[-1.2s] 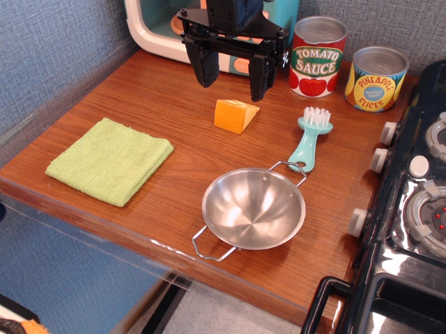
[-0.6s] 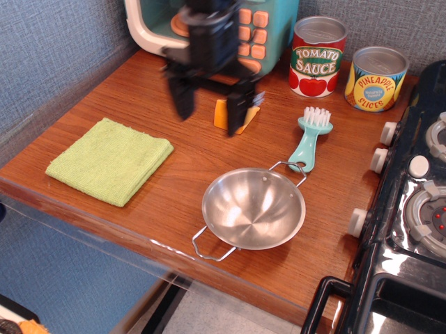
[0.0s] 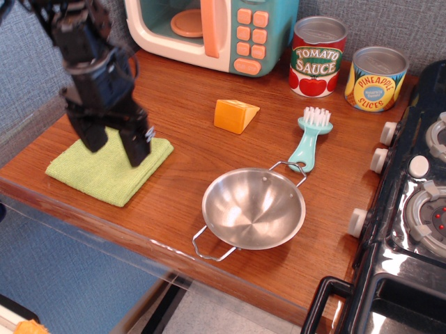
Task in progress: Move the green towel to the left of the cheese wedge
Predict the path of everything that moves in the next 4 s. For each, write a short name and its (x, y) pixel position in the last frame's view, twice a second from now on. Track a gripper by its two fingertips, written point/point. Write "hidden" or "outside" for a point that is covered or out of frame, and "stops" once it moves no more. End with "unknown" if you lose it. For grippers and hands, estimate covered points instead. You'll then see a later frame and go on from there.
green towel: (110, 161) (110, 161) (110, 161) (121, 142) (136, 115) (148, 100) (154, 102) (161, 102) (166, 102)
black robot gripper: (95, 151)/(137, 166) (86, 153)/(121, 168) (93, 157)/(126, 175) (107, 141)/(139, 157) (123, 115)/(155, 128) (135, 99)/(166, 112) (133, 94)/(166, 107) (120, 84)/(158, 95) (112, 77)/(153, 88)

